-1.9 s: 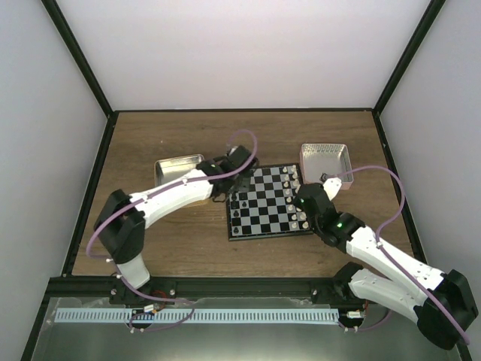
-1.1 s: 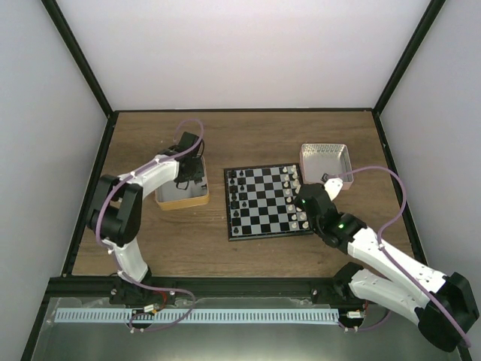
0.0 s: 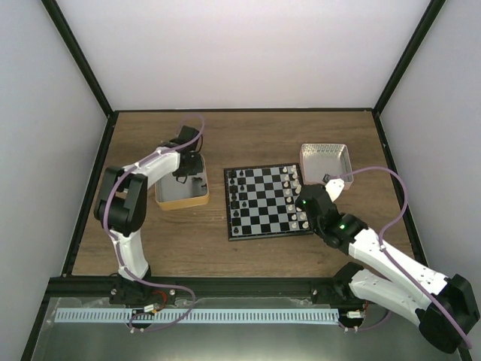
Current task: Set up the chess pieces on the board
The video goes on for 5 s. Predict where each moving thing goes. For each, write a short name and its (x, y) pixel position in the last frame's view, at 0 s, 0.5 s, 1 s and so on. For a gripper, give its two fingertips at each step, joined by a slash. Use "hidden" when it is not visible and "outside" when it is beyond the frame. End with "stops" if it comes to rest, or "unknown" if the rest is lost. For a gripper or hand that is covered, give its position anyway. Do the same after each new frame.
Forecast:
robot's left gripper: (190, 169)/(191, 169) (207, 158)/(208, 158) (243, 191)/(244, 191) (245, 212)/(246, 212) (245, 210)/(246, 211) (245, 210)/(248, 211) (241, 194)/(250, 198) (184, 172)/(196, 169) (189, 182)/(197, 178) (191, 178)/(195, 176) (191, 176)/(192, 176)

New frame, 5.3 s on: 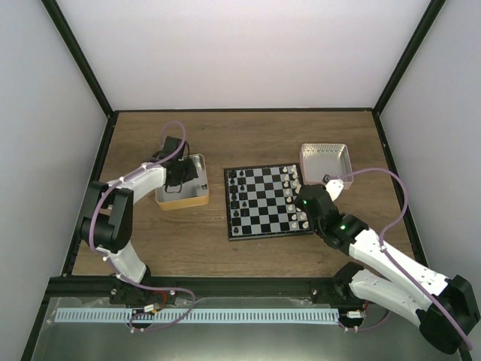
black knight: hidden (222, 170) (240, 175) (245, 174) (245, 171) (245, 172) hidden hidden hidden hidden hidden
robot's left gripper: (190, 174)/(190, 174) (211, 167)/(212, 167) (242, 175)/(242, 175) (242, 170)/(242, 170) (242, 169)/(243, 169) (242, 169)/(243, 169) (210, 166)/(224, 164) (168, 147)/(188, 143) (160, 150)/(181, 146) stops
robot's right gripper: (302, 186)/(312, 193) (261, 187)/(273, 191) (249, 177)/(257, 182) (248, 179)/(253, 182) (246, 172)/(250, 175) (247, 172)/(248, 172) (248, 175)/(249, 175) (236, 209)/(237, 209) (235, 220)/(236, 220) stops

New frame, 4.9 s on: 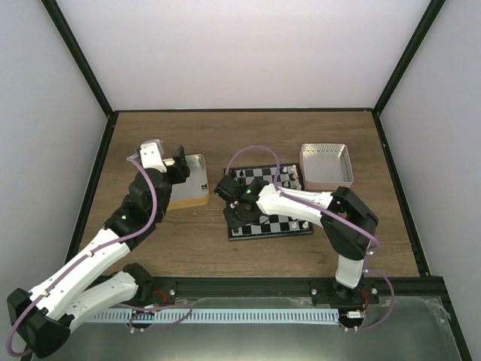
robot's left gripper: (161, 151)/(182, 147) (161, 152)/(183, 147) (165, 153)/(188, 149) (185, 181)/(196, 177) (181, 192)/(189, 189) (197, 196)/(201, 195) (199, 184)/(203, 182) (184, 166)/(197, 163) (184, 152)/(197, 158) (180, 156)/(189, 161) (176, 155)/(187, 161)
robot's right gripper: (236, 221)/(237, 220) (234, 221)/(238, 219) (229, 211)/(239, 208) (234, 199)/(245, 197) (236, 199)/(246, 197) (235, 196)/(245, 195) stops

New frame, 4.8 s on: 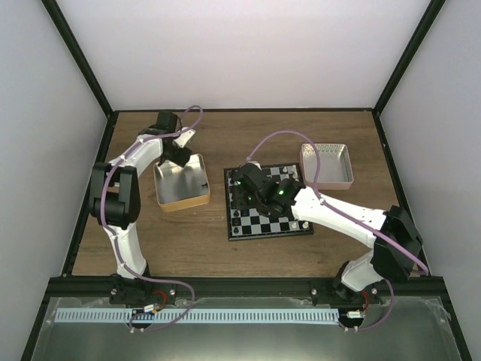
black pawn: (204, 185) (205, 184) (204, 174) (201, 171) (201, 171) hidden hidden hidden hidden hidden hidden
robot's left gripper: (176, 154)/(187, 160) (173, 158)/(181, 161) (162, 170)/(166, 171) (157, 179)/(165, 179) (183, 165)/(191, 165) (195, 174)/(202, 175) (198, 172)/(201, 172) (200, 171)/(201, 171) (228, 171)/(228, 172) (235, 177)/(236, 178) (236, 181)/(237, 182)
robot's right gripper: (235, 195)/(245, 194) (237, 195)/(247, 195) (238, 196)/(248, 196) (238, 196)/(248, 195) (240, 198)/(250, 197) (243, 195)/(253, 196) (244, 195)/(254, 195) (242, 192)/(252, 192) (243, 174)/(256, 175) (236, 175)/(245, 176) (235, 177)/(237, 178)

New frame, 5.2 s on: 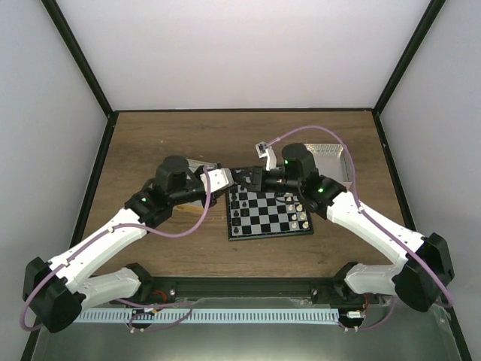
robot's left gripper: (235, 178)/(237, 185) (228, 163)/(238, 176) (242, 156)/(243, 157) (243, 156)/(242, 156) (242, 155)/(241, 156) (241, 155)/(241, 155) (248, 177)/(249, 177) (260, 206)/(261, 206) (251, 219)/(252, 220) (248, 220)/(249, 221) (246, 219)/(248, 221)
robot's right gripper: (234, 177)/(236, 178) (242, 161)/(244, 160) (244, 154)/(245, 153) (245, 153)/(246, 152) (245, 154)/(246, 154) (245, 156)/(249, 154) (263, 154)/(276, 160) (294, 160)/(305, 173) (297, 162)/(308, 176) stops

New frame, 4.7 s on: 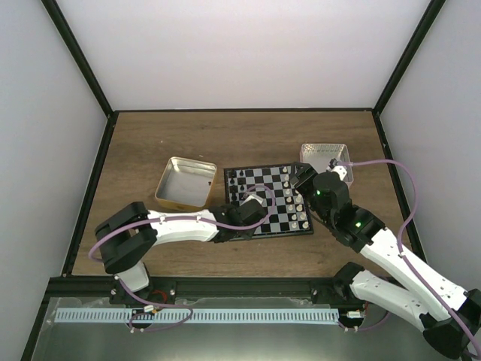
black pawn: (210, 183) (210, 183) (210, 183) (208, 181) (206, 177) (199, 172) (197, 170) (197, 170) (197, 170) (197, 170) hidden
robot's left gripper: (247, 220)/(248, 220) (243, 218)/(249, 221) (233, 187)/(245, 190) (155, 169)/(169, 164) (158, 175)/(161, 174) (148, 188)/(154, 185) (159, 164)/(167, 159) (188, 174)/(191, 170) (187, 171)/(191, 165) (192, 172)/(194, 166) (193, 169)/(194, 165)

